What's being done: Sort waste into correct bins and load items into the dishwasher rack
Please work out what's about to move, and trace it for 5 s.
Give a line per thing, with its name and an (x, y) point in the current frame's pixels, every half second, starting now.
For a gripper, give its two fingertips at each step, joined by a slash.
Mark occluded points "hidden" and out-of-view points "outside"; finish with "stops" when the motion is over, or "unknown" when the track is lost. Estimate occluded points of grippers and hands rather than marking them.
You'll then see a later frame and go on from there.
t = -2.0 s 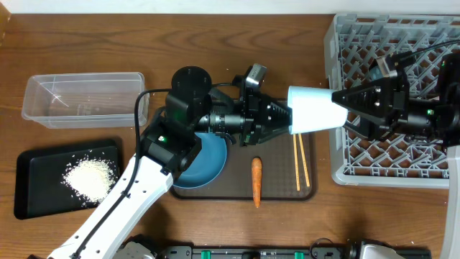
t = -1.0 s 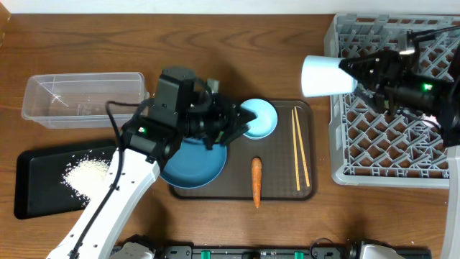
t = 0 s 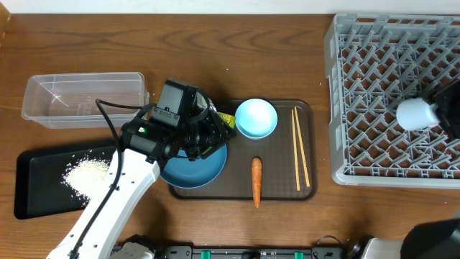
light blue cup: (418, 114) (413, 122) (411, 125) (411, 126) (411, 126) (410, 126) hidden hidden (402, 127) stops
robot's left gripper: (226, 140)/(236, 132) (226, 140)/(236, 132) (223, 141)/(235, 132) (228, 150)/(243, 141) (229, 152)/(244, 143) (225, 151)/(242, 141) (223, 152)/(244, 143) (212, 159)/(244, 148) (191, 160)/(224, 146) (175, 164)/(210, 151) (172, 170)/(207, 155)
robot's right gripper: (428, 99)/(441, 120) (421, 107)/(435, 125) (417, 100)/(442, 129) (437, 91)/(452, 106) (440, 114)/(440, 114) (424, 112)/(424, 112) (400, 102)/(400, 102) (350, 113)/(386, 125) (308, 139)/(344, 148) (274, 147)/(305, 153) (275, 144)/(298, 149)

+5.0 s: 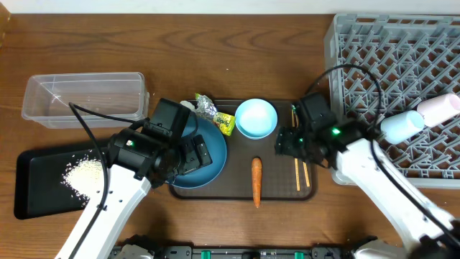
wooden chopstick: (295, 150) (295, 150) (295, 150) (295, 150) (295, 150) (295, 150) (295, 150) (295, 150) (294, 150) (298, 150) (321, 125)
robot's right gripper: (275, 144)/(298, 149) (278, 142)/(299, 146) (271, 139)/(303, 146) (271, 139)/(303, 145) (274, 139)/(300, 143) (278, 141)/(297, 143) (281, 144)/(300, 146) (282, 145)/(299, 146) (294, 142)/(294, 142) (296, 145)/(296, 145) (355, 76)/(355, 76)

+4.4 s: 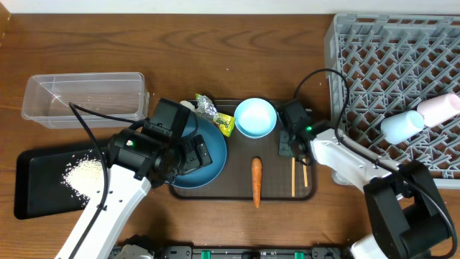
wooden chopstick: (293, 155) (316, 130) (339, 105) (356, 84) (349, 99) (346, 110) stops
wooden chopstick: (303, 147) (303, 147) (303, 147) (303, 147) (303, 147) (303, 147) (303, 147) (297, 152) (310, 135) (340, 100) (357, 79)
robot's right gripper: (293, 148)/(293, 148) (341, 81)/(341, 81) (365, 69)/(365, 69) (356, 72)/(357, 72) (342, 77)/(370, 79) (322, 84)/(356, 85) (284, 131)/(307, 131) (284, 143)/(304, 145) (294, 142)/(294, 142) (328, 92)/(328, 92) (364, 55)/(365, 55)

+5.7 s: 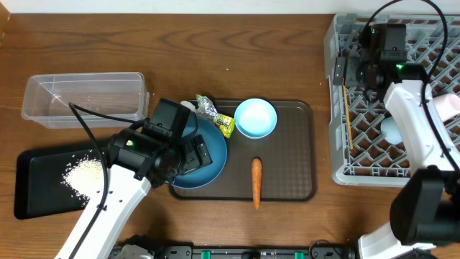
small light blue bowl: (255, 118) (255, 118) (255, 118) (271, 109) (311, 87) (351, 64) (375, 50) (376, 49) (383, 48) (395, 52) (401, 61)
robot's right gripper: (338, 71)/(375, 73) (307, 69)/(346, 59) (241, 112)/(265, 100) (241, 132)/(252, 126) (251, 129)/(251, 129) (313, 63)/(313, 63) (360, 39)/(360, 39) (353, 38)/(353, 38) (374, 46)/(375, 47) (394, 53)/(395, 55) (396, 54)/(402, 75)

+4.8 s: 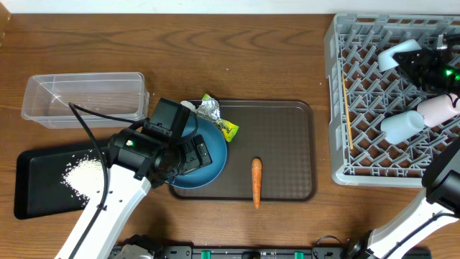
small light blue bowl: (400, 56) (402, 66) (402, 69) stops
robot's left gripper: (172, 170)/(207, 155) (172, 170)/(207, 155) (172, 170)/(207, 155) (172, 170)/(207, 155) (172, 170)/(207, 155) (172, 170)/(207, 155) (176, 161)/(210, 147) (192, 178)/(227, 169) (198, 186)/(234, 179) (197, 189)/(233, 183) (201, 183)/(236, 177)
robot's right gripper: (395, 55)/(397, 64) (422, 44)/(439, 71) (356, 88)/(385, 106) (297, 105)/(331, 115) (266, 124)/(298, 133) (260, 130)/(292, 138) (260, 130)/(292, 138) (260, 130)/(292, 138) (260, 130)/(292, 138) (284, 113)/(313, 129) (311, 108)/(336, 130)

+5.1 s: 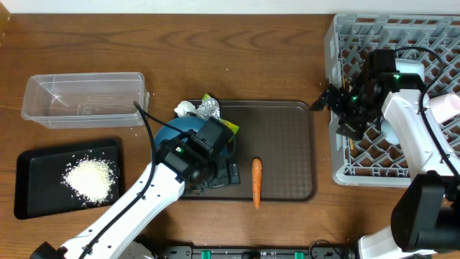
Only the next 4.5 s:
robot's left gripper: (203, 182)/(238, 176) (229, 187)/(263, 186) (240, 186)/(271, 186) (244, 185)/(273, 185) (249, 183)/(265, 183) (251, 184)/(260, 184) (253, 181)/(261, 181) (205, 145)/(213, 142) (107, 145)/(113, 136) (71, 170)/(75, 160)

